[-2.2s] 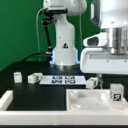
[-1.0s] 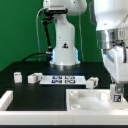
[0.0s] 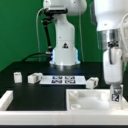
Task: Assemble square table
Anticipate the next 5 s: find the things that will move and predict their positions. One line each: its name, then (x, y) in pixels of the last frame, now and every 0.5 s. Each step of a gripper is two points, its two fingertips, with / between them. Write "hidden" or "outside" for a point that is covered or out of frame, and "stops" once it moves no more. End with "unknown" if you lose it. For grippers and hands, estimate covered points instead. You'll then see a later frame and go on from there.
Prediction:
white tagged table leg: (116, 97) (116, 97) (116, 97) (116, 97) (116, 97) (116, 97) (114, 97) stops
gripper: (119, 88)/(118, 92) (113, 86)/(125, 93) (107, 90)/outside (113, 92)/(122, 94) (113, 92)/(118, 95) (119, 93)/(118, 96) (118, 92)/(116, 97) (120, 79)/(119, 84) (119, 79)/(119, 84) (119, 79)/(119, 85) (111, 73)/(117, 77)

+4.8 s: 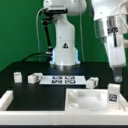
gripper: (117, 76)/(119, 81) (111, 73)/(117, 77) (106, 77)/(106, 80) (108, 77)/(106, 83) (93, 76)/(103, 80) (88, 78)/(102, 81) (85, 79)/(99, 82) (83, 78)/(95, 80) (81, 79)/(93, 81) (86, 81)/(98, 84) (89, 82)/(94, 84)

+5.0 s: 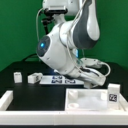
white tagged table leg: (91, 83) (90, 83) (81, 70) (74, 62) (69, 60) (75, 71) (76, 77) (73, 81) (73, 88) (73, 92) (73, 94)
gripper: (89, 82)/(94, 84) (88, 82)/(93, 84) (73, 64)/(80, 64) (73, 65)/(80, 65) (65, 58)/(74, 57) (71, 70)/(79, 69) (74, 74)/(84, 74) (69, 79)/(79, 79) (68, 84)/(78, 84) (70, 89)/(80, 90) (68, 91)/(81, 92)

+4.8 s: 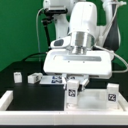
gripper: (69, 90)/(79, 91) (64, 91)/(85, 92) (63, 90)/(85, 92) (55, 82)/(76, 82) (63, 86)/(84, 86) (65, 83)/(84, 84) (64, 87)/(84, 88) (71, 88)/(85, 93) (76, 89)/(80, 93) (76, 89)/(78, 93) (70, 87)/(84, 93)

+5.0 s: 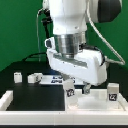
white tagged table leg: (113, 96) (113, 96) (113, 96) (113, 96) (115, 96) stops
white tagged table leg: (71, 93) (70, 94) (70, 94) (71, 94) (73, 95) (74, 95) (76, 95) (78, 95) (79, 95) (78, 95) (77, 96)
white square tabletop: (93, 100) (93, 100) (93, 100) (93, 100) (96, 100) (97, 101) stops
gripper: (70, 87)/(84, 93) (65, 89)/(85, 91) (59, 91)/(81, 91) (66, 91)/(75, 92) (71, 91)/(76, 93) (75, 91)/(76, 94) (76, 91)/(76, 96) (75, 87)/(86, 94) (70, 89)/(91, 93) (75, 91)/(85, 93) (77, 91)/(81, 94)

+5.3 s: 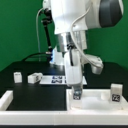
gripper: (79, 91)/(79, 95) (76, 91)/(82, 96) (70, 91)/(89, 94) (71, 92)/(87, 94) (73, 92)/(80, 94) (79, 93)/(78, 96) (78, 95)/(84, 99) (75, 94)/(91, 98) (71, 94)/(92, 96) (75, 94)/(84, 96) (81, 96)/(83, 99)

